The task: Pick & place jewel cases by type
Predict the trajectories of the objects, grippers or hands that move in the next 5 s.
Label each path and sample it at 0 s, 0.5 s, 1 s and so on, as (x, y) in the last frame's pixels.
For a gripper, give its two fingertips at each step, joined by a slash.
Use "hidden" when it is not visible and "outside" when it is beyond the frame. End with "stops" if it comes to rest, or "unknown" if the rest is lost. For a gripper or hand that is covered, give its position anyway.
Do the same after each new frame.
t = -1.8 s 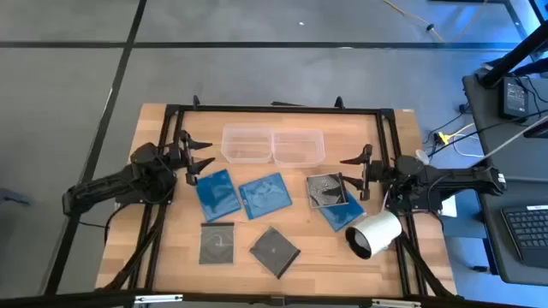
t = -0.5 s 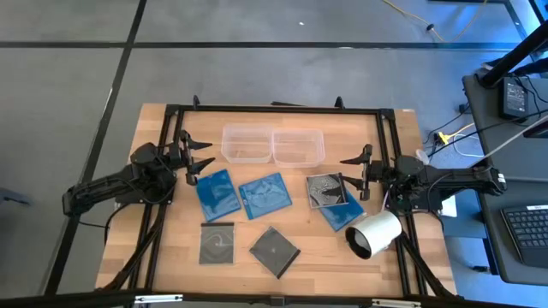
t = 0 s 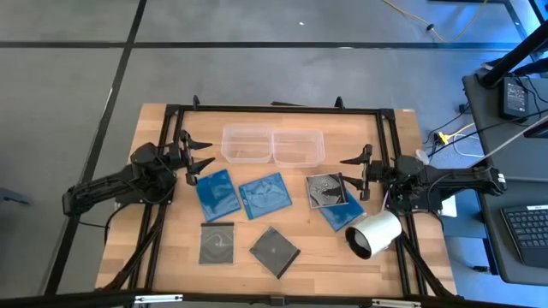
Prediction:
robot's left gripper: (213, 145)/(215, 157) (213, 145)/(215, 157) (213, 145)/(215, 157) (213, 145)/(215, 157) (213, 145)/(215, 157) (213, 145)/(215, 157) (213, 146)/(215, 157) (213, 145)/(215, 157) (213, 145)/(215, 157) (213, 144)/(215, 156) (232, 148)/(233, 159)
robot's right gripper: (339, 176)/(340, 162) (339, 176)/(340, 162) (339, 176)/(340, 162) (339, 176)/(340, 162) (339, 176)/(340, 162) (339, 176)/(340, 162) (339, 176)/(340, 162) (342, 171)/(343, 157) (342, 162)/(345, 150) (345, 164)/(351, 158) (340, 169)/(348, 166)

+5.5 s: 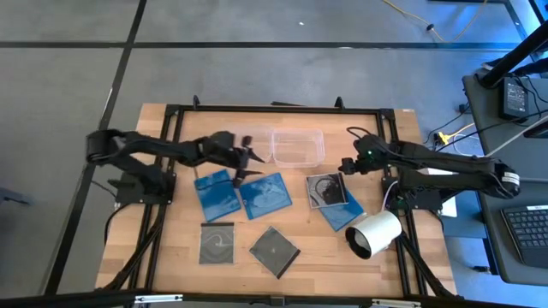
robot's left gripper: (266, 165)/(264, 173) (294, 184)/(290, 191) (304, 184)/(301, 192) stops
robot's right gripper: (339, 170)/(347, 169) (338, 177)/(348, 175) (338, 176)/(347, 174) (336, 177)/(345, 175) (332, 178)/(341, 176) (327, 178)/(334, 176) (325, 178)/(330, 177) stops

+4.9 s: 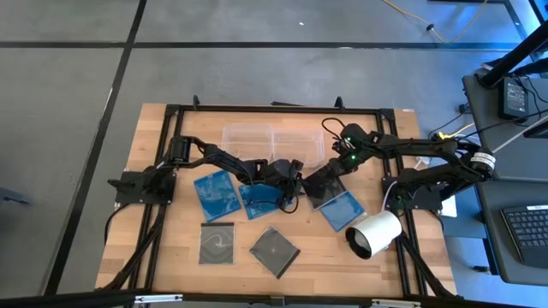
black jewel case: (324, 187) (325, 187) (324, 186) (315, 182) (303, 154) (302, 142) (297, 136) (296, 138) stops
robot's left gripper: (308, 184)/(305, 192) (298, 172)/(295, 180) (278, 155)/(276, 163) (260, 149)/(259, 157) stops
robot's right gripper: (326, 179)/(327, 179) (326, 179)/(327, 179) (325, 178)/(325, 178) (318, 174)/(318, 174) (306, 147)/(306, 146) (308, 136)/(309, 135) (300, 131)/(300, 130) (296, 133)/(297, 131) (297, 137)/(298, 135) (296, 139)/(297, 135) (297, 143)/(298, 139)

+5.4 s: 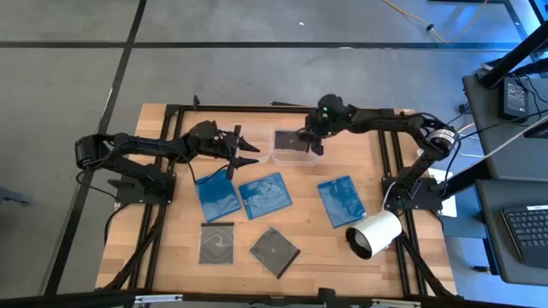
robot's left gripper: (260, 152)/(259, 160) (260, 152)/(259, 160) (260, 152)/(259, 160) (260, 152)/(259, 160) (260, 152)/(259, 160) (260, 153)/(259, 161) (260, 153)/(259, 161) (261, 167)/(259, 176) (274, 175)/(273, 183) (304, 190)/(301, 198) (315, 193)/(312, 200)
robot's right gripper: (299, 141)/(299, 138) (302, 145)/(302, 142) (305, 144)/(305, 142) (308, 150)/(307, 147) (306, 143)/(306, 139) (308, 138)/(310, 128) (303, 134)/(306, 123) (302, 162)/(305, 150) (317, 173)/(324, 166) (338, 179)/(348, 175) (342, 178)/(354, 175)

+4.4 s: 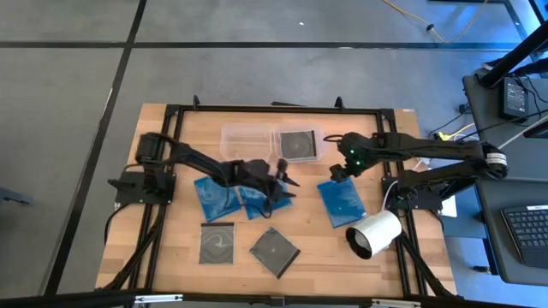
blue disc case: (342, 202) (342, 202) (340, 203) (337, 206) (334, 208) (334, 209) (334, 209) (334, 209) (331, 210) (324, 202) (323, 198)
robot's left gripper: (300, 187)/(297, 195) (314, 193)/(311, 200) (316, 193)/(313, 200) (315, 194)/(311, 201) (313, 192)/(310, 199) (312, 198)/(309, 206) (312, 197)/(309, 204) (312, 195)/(309, 203) (310, 194)/(308, 201) (306, 196)/(303, 203) (304, 194)/(301, 200)
robot's right gripper: (332, 179)/(342, 175) (341, 176)/(353, 173) (344, 184)/(355, 182) (342, 187)/(353, 186) (334, 189)/(344, 188) (332, 187)/(340, 182) (330, 196)/(330, 182) (330, 203)/(329, 189) (327, 203)/(328, 190) (319, 191)/(323, 179) (316, 190)/(323, 180)

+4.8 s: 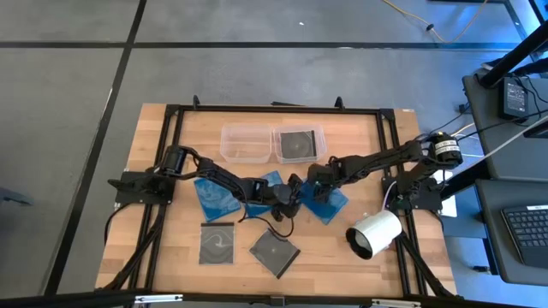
robot's right gripper: (318, 190)/(323, 178) (317, 193)/(323, 182) (315, 190)/(321, 180) (319, 190)/(325, 184) (326, 185)/(334, 181) (323, 188)/(330, 185) (323, 188)/(330, 186) (323, 188)/(330, 186) (323, 188)/(330, 185) (324, 182)/(330, 178) (326, 173)/(330, 168)

